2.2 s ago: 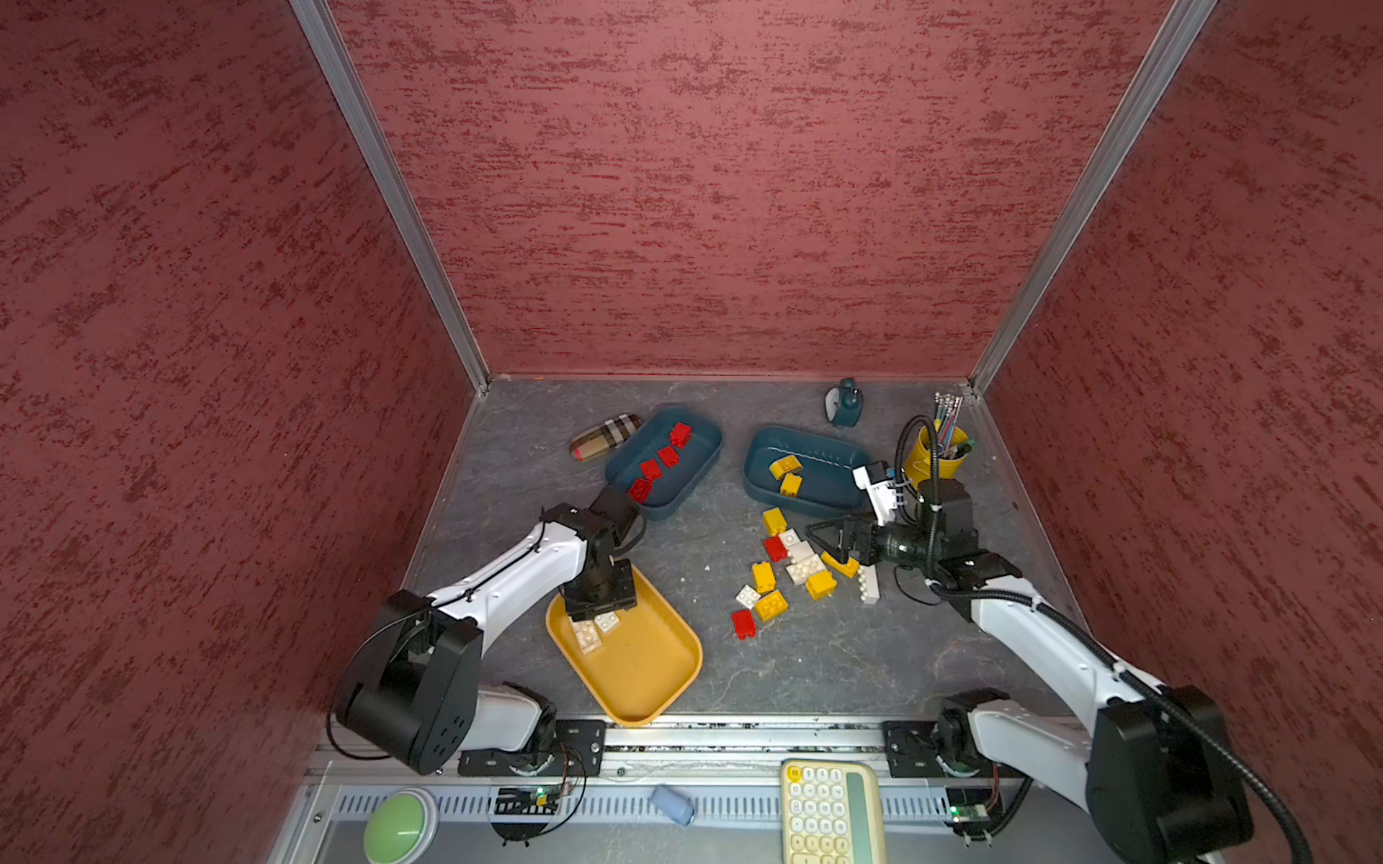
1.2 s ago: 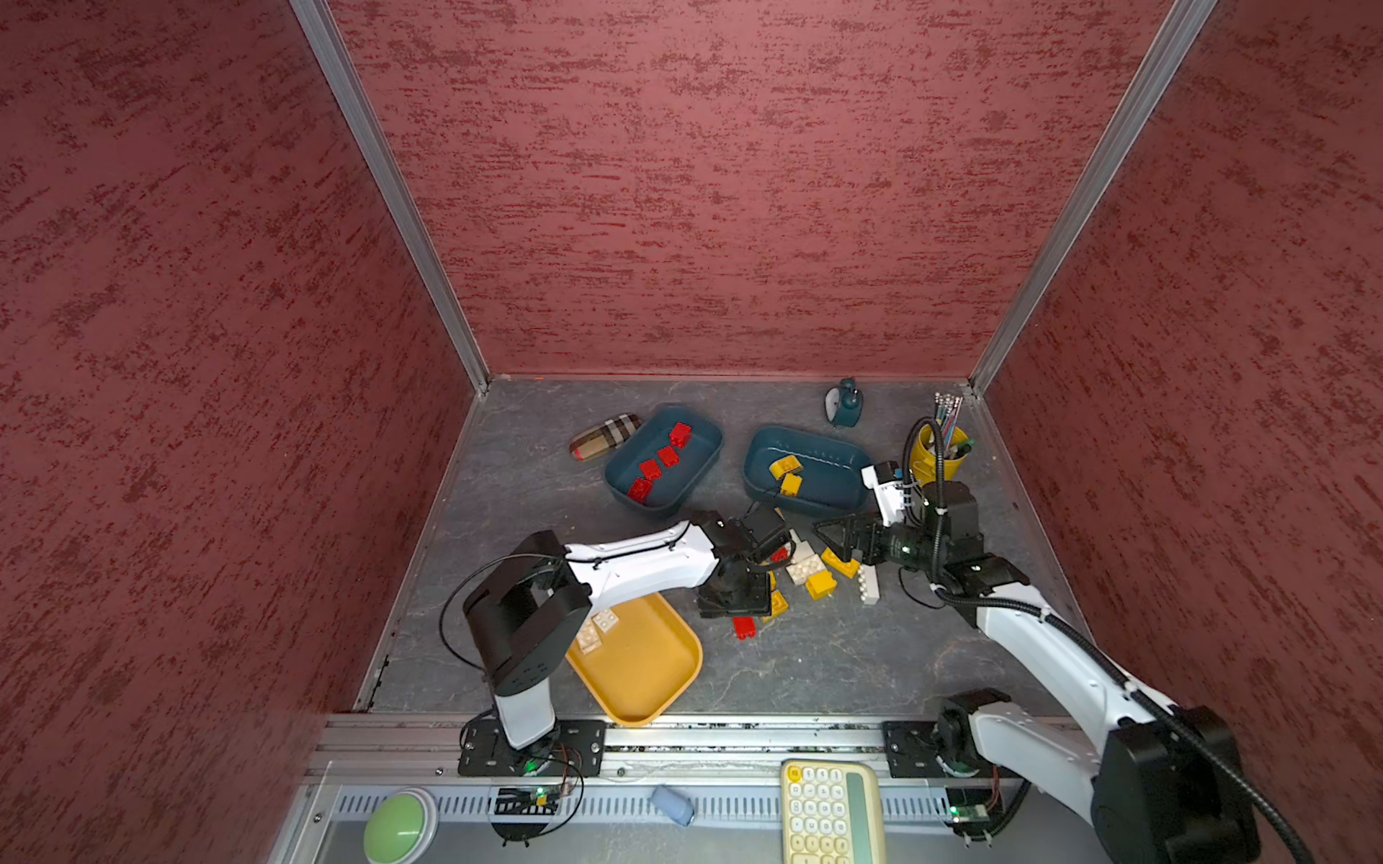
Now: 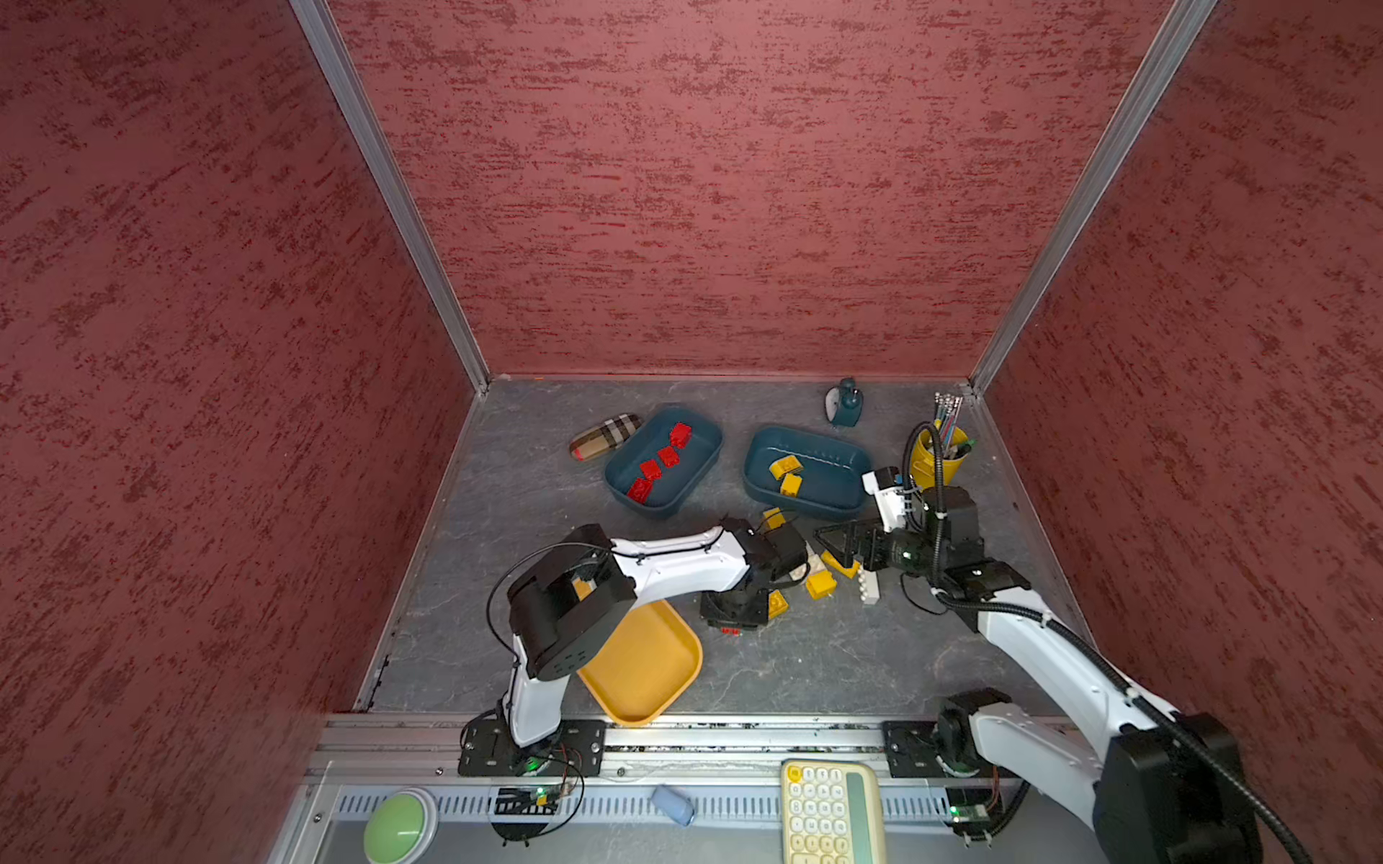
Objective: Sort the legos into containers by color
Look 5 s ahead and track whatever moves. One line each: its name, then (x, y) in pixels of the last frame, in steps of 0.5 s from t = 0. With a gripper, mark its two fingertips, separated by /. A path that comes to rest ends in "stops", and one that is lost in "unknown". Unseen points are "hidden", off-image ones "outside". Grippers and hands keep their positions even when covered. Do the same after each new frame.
red lego brick: (733, 622) hidden hidden hidden (694, 456) (694, 456) (694, 456) (694, 456) (694, 456) (694, 456) hidden
robot's left gripper: (720, 621)/(739, 623) (696, 515)/(714, 516) (684, 454)/(700, 454) (683, 445)/(704, 447) (692, 441)/(727, 445) (747, 513)/(783, 513) (755, 521)/(789, 519) (758, 515)/(789, 514) (749, 519)/(773, 522) (748, 519)/(764, 521) (790, 459)/(806, 462)

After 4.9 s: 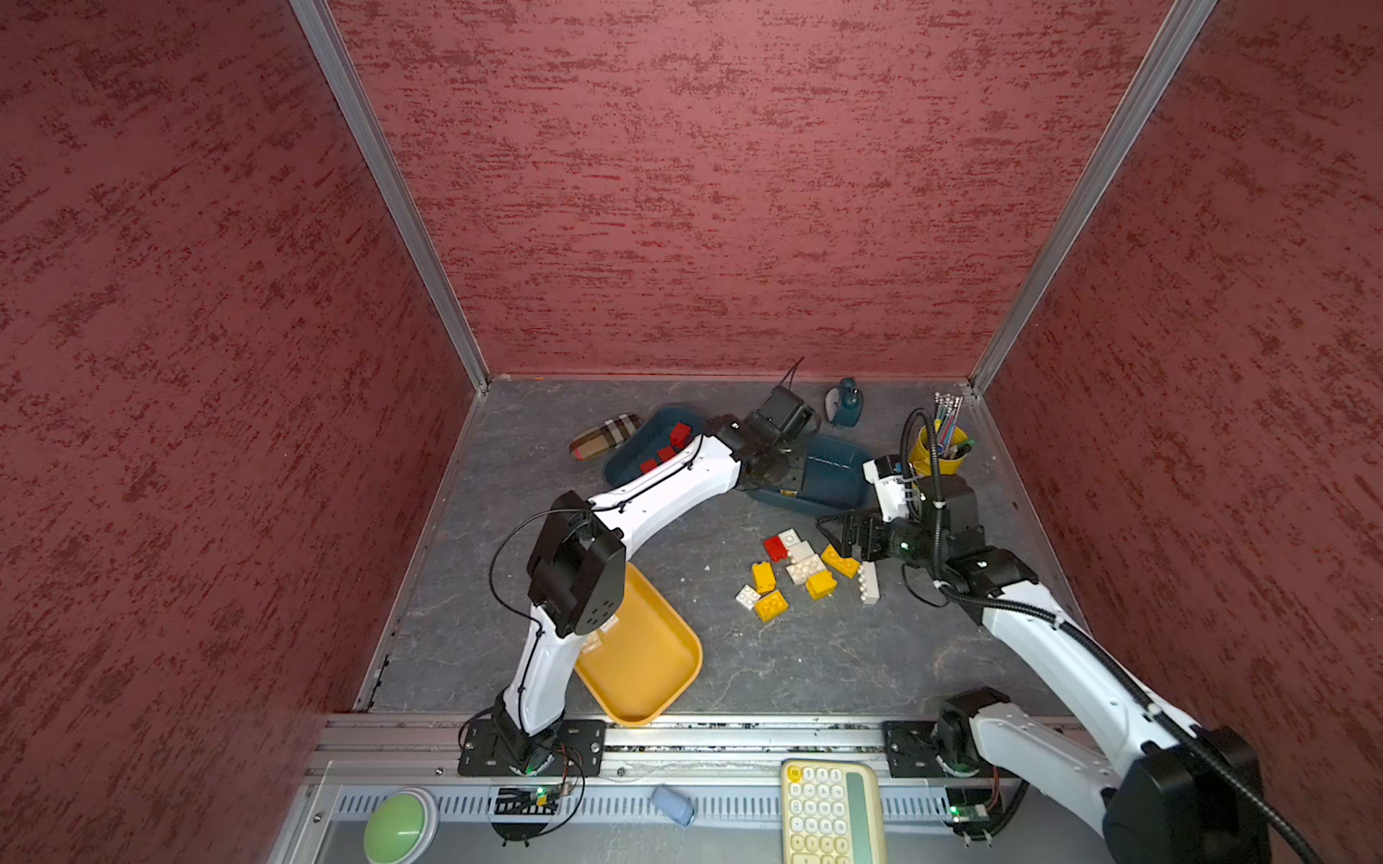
yellow lego brick: (763, 577) (763, 577) (763, 577) (763, 577) (763, 577) (760, 578) (756, 579) hidden hidden hidden (815, 469)
robot's left gripper: (777, 471)/(795, 474) (808, 463)/(822, 467) (796, 463)/(825, 472) (761, 516)/(796, 526) (749, 561)/(785, 569) (746, 576)/(774, 580) (740, 569)/(757, 572) (775, 477)/(792, 481) (799, 459)/(813, 463) (791, 453)/(819, 461) (781, 481)/(816, 490)

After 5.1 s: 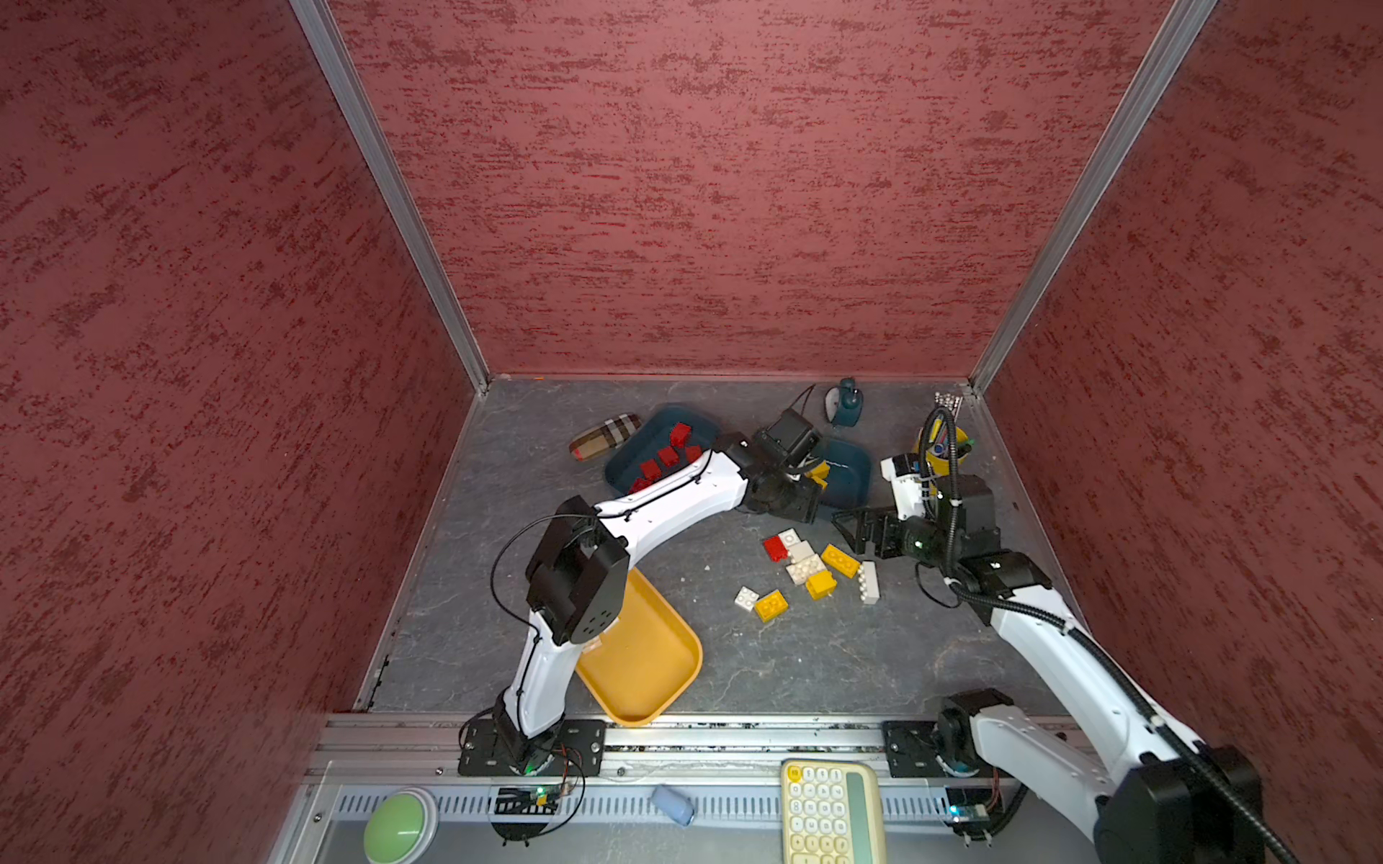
red lego brick: (774, 549) hidden (774, 549) (771, 553) hidden hidden hidden hidden hidden hidden (678, 477)
robot's left gripper: (778, 501)/(813, 510) (752, 550)/(785, 554) (759, 544)/(786, 546) (746, 545)/(772, 549) (741, 547)/(757, 550) (750, 519)/(767, 522) (774, 459)/(790, 463) (762, 464)/(777, 469) (680, 448)/(695, 453) (669, 454)/(683, 457) (669, 459)/(699, 466)

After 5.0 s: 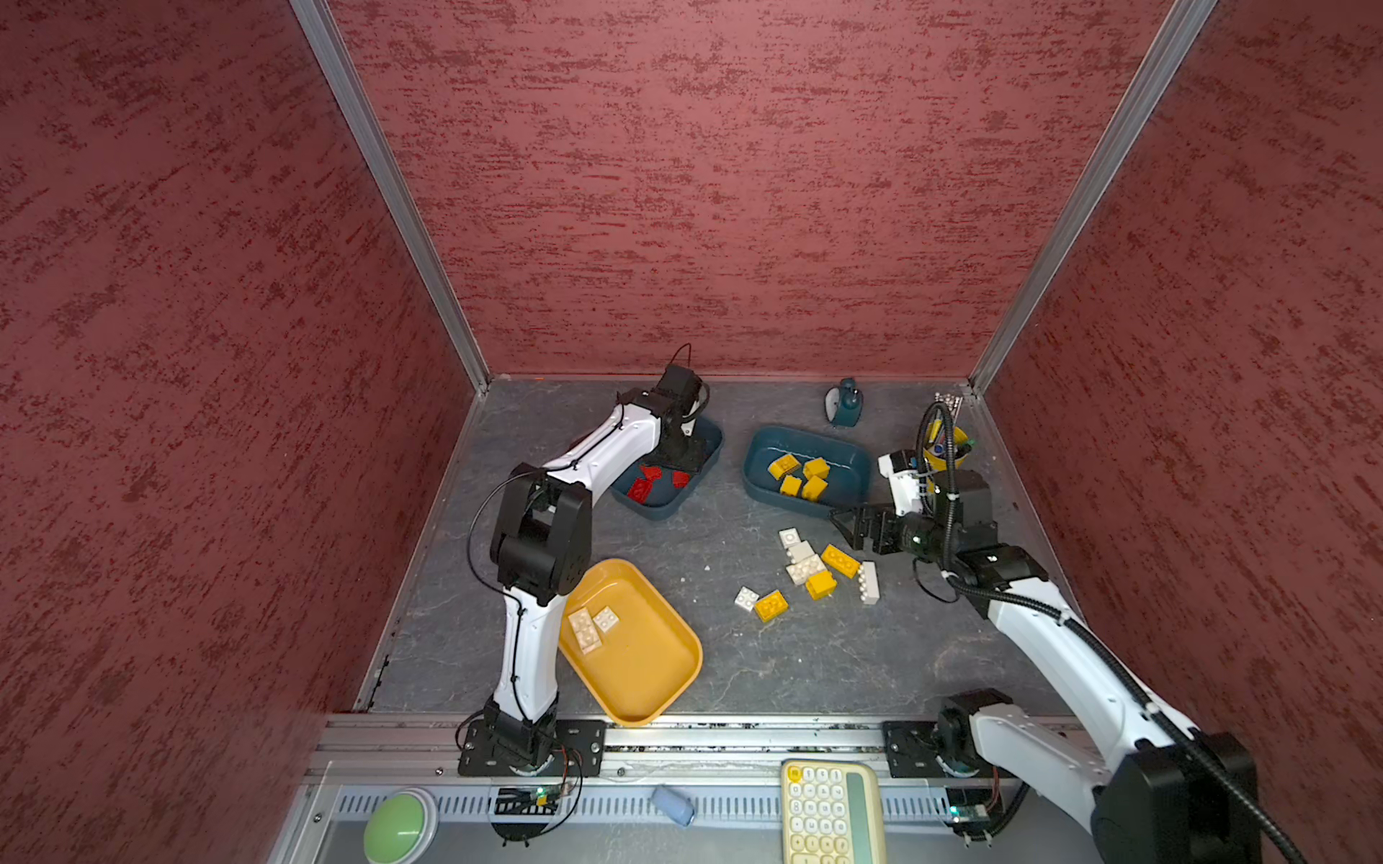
white lego brick: (746, 598) (746, 598) (746, 598) (746, 598) (746, 598) hidden hidden hidden (625, 596) stops
robot's left gripper: (669, 459)/(699, 466) (710, 513)/(746, 521) (713, 577)/(749, 579) (727, 587)/(759, 575) (727, 605)/(753, 591) (733, 612)/(748, 604) (715, 586)/(732, 582) (620, 592)/(638, 588) (602, 593)/(635, 582) (605, 549)/(651, 532) (608, 533)/(656, 516)
robot's right gripper: (831, 514)/(870, 511) (832, 513)/(870, 510) (831, 518)/(870, 514) (832, 519)/(870, 515) (831, 523)/(868, 517) (833, 534)/(869, 529) (830, 534)/(864, 530) (819, 536)/(849, 533) (807, 544)/(839, 540) (784, 563)/(820, 560) (752, 588)/(790, 599)

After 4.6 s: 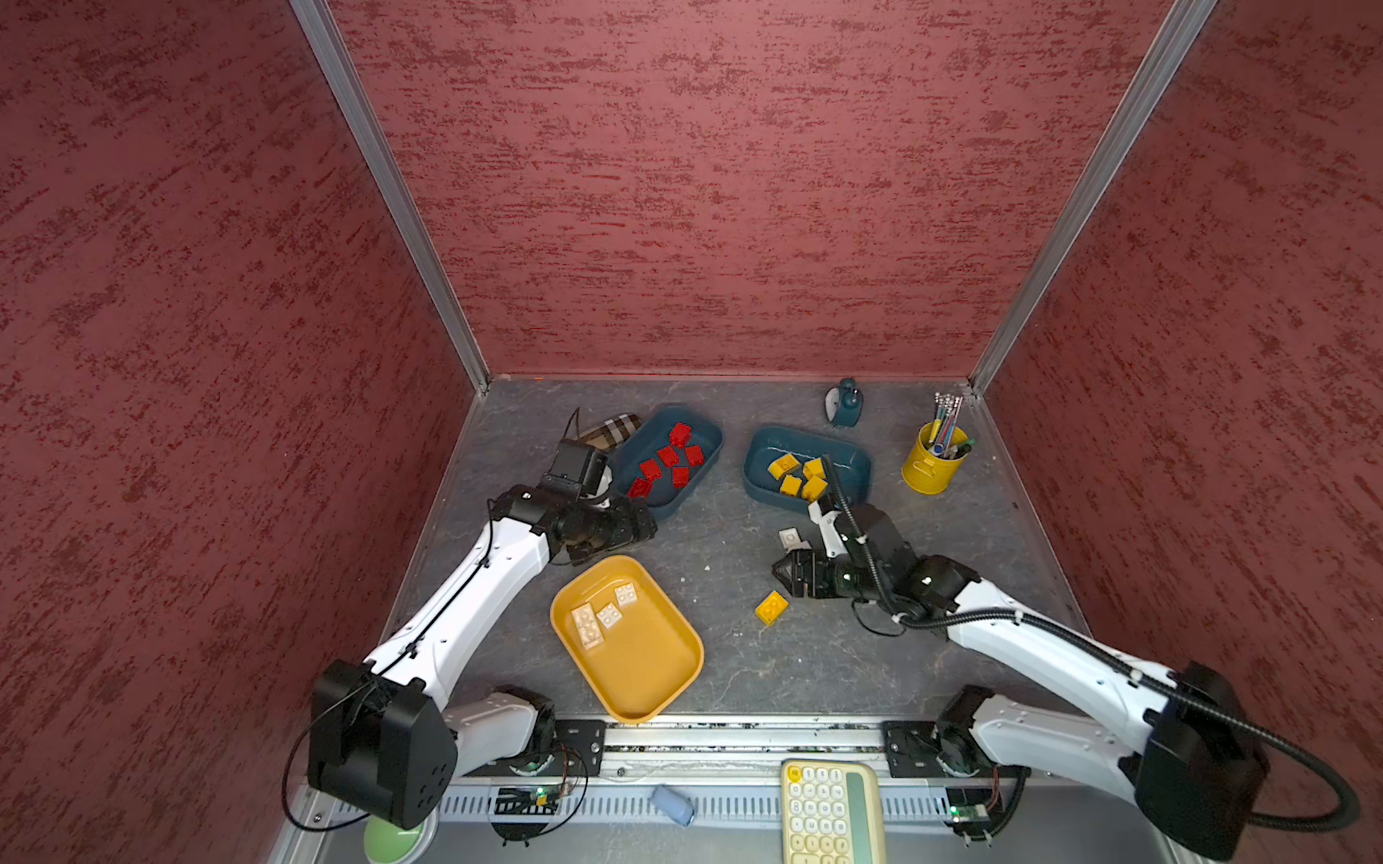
robot's left gripper: (607, 545)/(654, 528) (608, 529)/(655, 513) (606, 530)/(650, 512) (609, 532)/(652, 516) (627, 523)/(665, 507) (635, 520)/(672, 503) (635, 519)/(672, 502) (635, 520)/(672, 503) (633, 523)/(671, 506) (626, 525)/(664, 508) (592, 527)/(631, 503)
robot's right gripper: (773, 571)/(809, 571) (757, 594)/(793, 607) (754, 594)/(782, 606) (765, 595)/(781, 599) (823, 479)/(838, 483) (852, 464)/(866, 467) (819, 467)/(854, 473) (777, 523)/(811, 521) (778, 538)/(799, 535) (777, 537)/(791, 535) (694, 563)/(708, 556)

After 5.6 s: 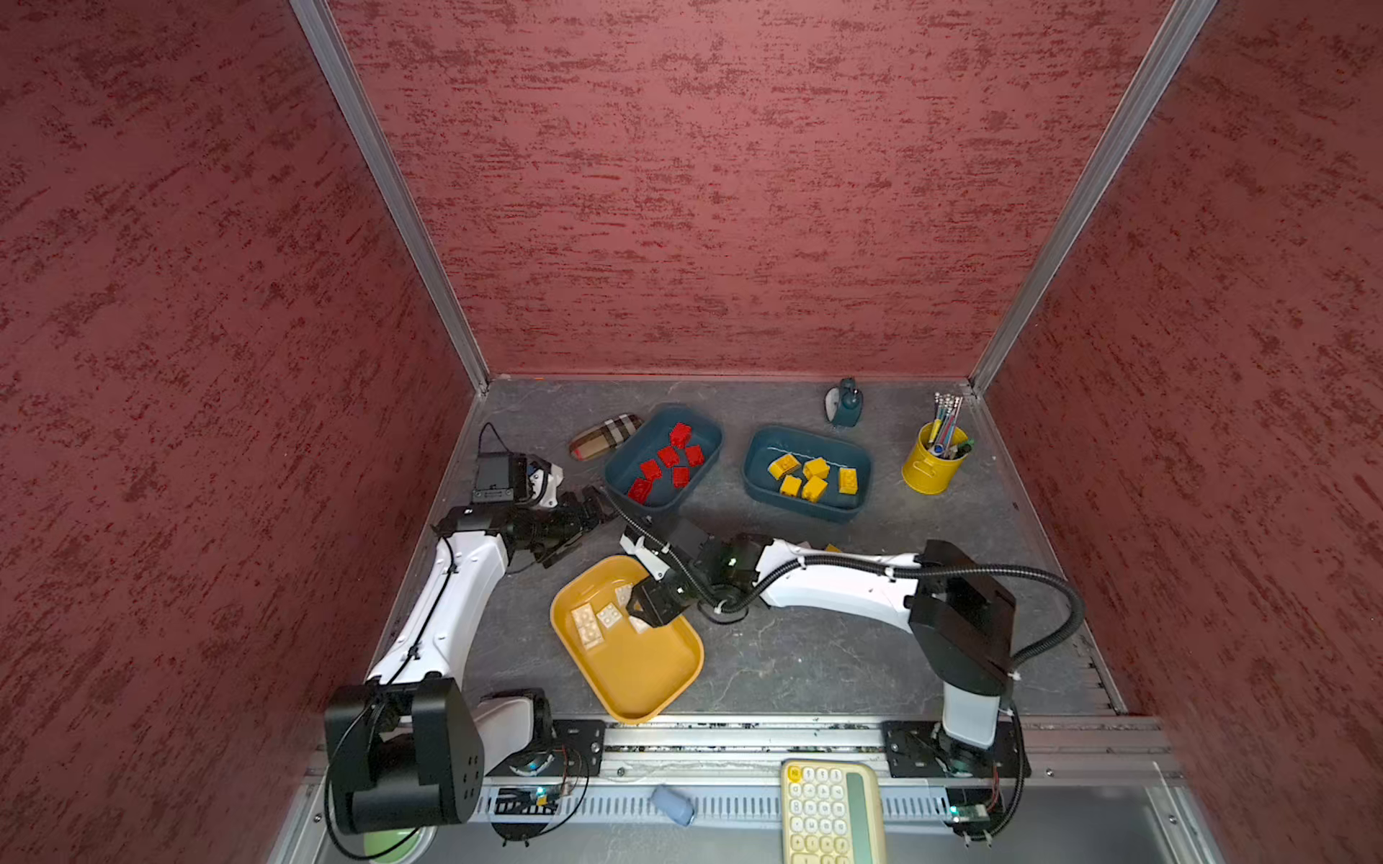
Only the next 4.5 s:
white lego brick: hidden hidden (800, 553) (796, 554) (784, 556) (771, 557) (771, 557) hidden hidden hidden
robot's right gripper: (630, 609)/(649, 595) (674, 556)/(707, 542) (774, 537)/(812, 537) (779, 548)/(819, 546) (761, 550)/(796, 548) (746, 540)/(782, 537) (753, 545)/(789, 549) (745, 559)/(781, 562) (739, 551)/(770, 554) (749, 549)/(763, 547)

